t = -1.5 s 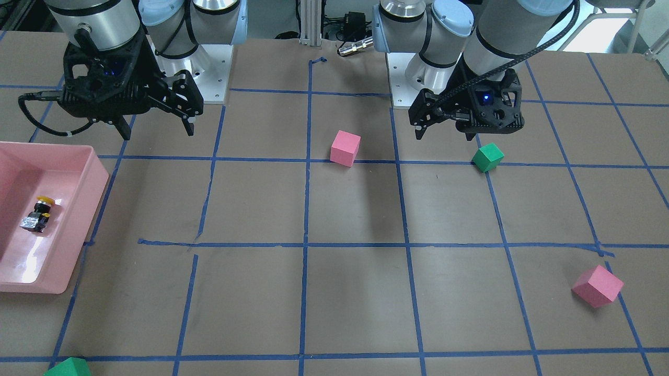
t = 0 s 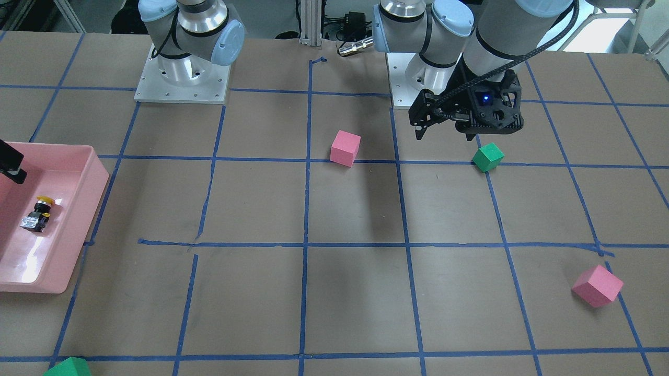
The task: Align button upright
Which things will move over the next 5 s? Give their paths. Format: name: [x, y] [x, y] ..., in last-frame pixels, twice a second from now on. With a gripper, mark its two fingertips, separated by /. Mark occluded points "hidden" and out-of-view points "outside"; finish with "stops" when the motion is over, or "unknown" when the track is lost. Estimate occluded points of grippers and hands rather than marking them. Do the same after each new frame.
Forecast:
yellow-capped black push button: [38, 214] [38, 214] [38, 214] [38, 214] [38, 214] [38, 214] [38, 214] [38, 214] [36, 214] [32, 215] [4, 205]
robot's right gripper: [22, 180]/outside [40, 203]/outside [58, 205]/[20, 202] [57, 207]/[19, 203] [57, 207]/[19, 203] [54, 210]/[15, 206] [53, 218]/[15, 214] [59, 221]/[22, 217] [53, 222]/[31, 220] [41, 223]/[24, 222] outside

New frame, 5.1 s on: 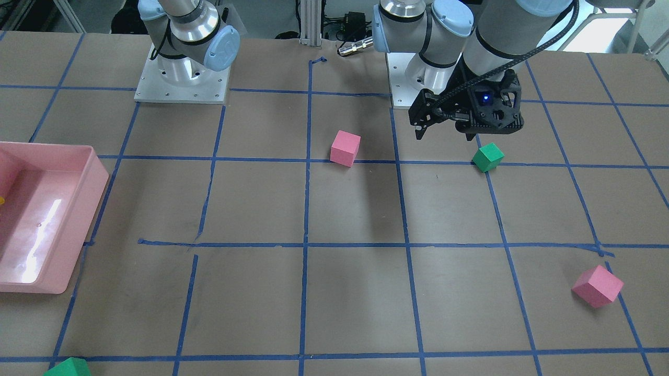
yellow-capped black push button: [0, 204] [117, 221] [233, 238] hidden hidden hidden hidden hidden hidden [313, 237] [313, 237]
robot's left gripper: [465, 136]/[419, 137] [466, 136]/[420, 136] [471, 138]/[424, 138] [473, 139]/[426, 140] [473, 140]/[426, 141] [472, 141]/[426, 141] [472, 141]/[425, 142] [472, 141]/[425, 142] [473, 142]/[426, 143] [472, 141]/[425, 141] [466, 156]/[420, 157]
robot's right gripper: outside [81, 244]/[58, 243] [243, 242]/[223, 242] [311, 242]/[294, 241] [327, 244]/[311, 245] [324, 243]/[308, 245] [322, 242]/[305, 244] [322, 241]/[304, 242] [327, 239]/[295, 242] [273, 218]/[227, 219] [203, 162]/[149, 162]

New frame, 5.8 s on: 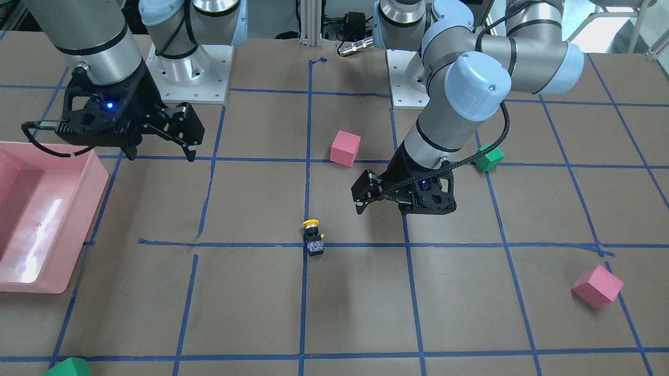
yellow-capped black push button: [313, 237] hidden hidden hidden hidden hidden hidden hidden [297, 231] [290, 227] [292, 222]
robot's left gripper: [399, 212]/[359, 212] [371, 231]/[331, 233] [350, 240]/[313, 244] [339, 241]/[303, 245] [332, 234]/[298, 241] [332, 230]/[299, 237] [322, 232]/[308, 235] [318, 227]/[305, 231] [300, 222]/[288, 230] [288, 219]/[280, 230] [283, 209]/[277, 221]

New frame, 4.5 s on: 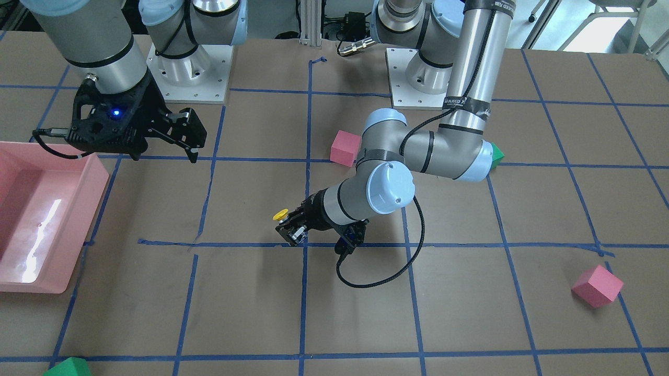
yellow-capped black push button: [290, 227] [292, 222] [295, 217] [297, 214] [295, 215] [295, 217] [297, 219] [297, 219] stops
robot's left gripper: [288, 219]/[279, 230] [283, 208]/[277, 220] [289, 206]/[285, 219] [292, 205]/[289, 218] [291, 204]/[288, 218] [291, 206]/[288, 220] [293, 208]/[290, 223] [294, 207]/[291, 224] [298, 200]/[293, 230] [317, 208]/[311, 241] [348, 212]/[341, 250]

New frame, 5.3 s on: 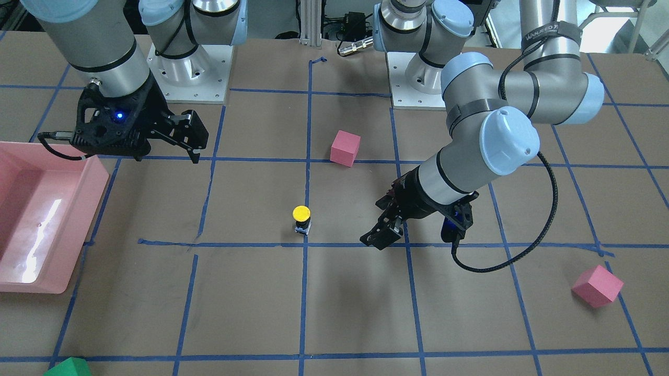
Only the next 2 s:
robot's left gripper: [379, 207]/[364, 241] [439, 185]/[406, 208] [470, 158]/[425, 168] [494, 150]/[445, 159] [490, 151]/[442, 157]

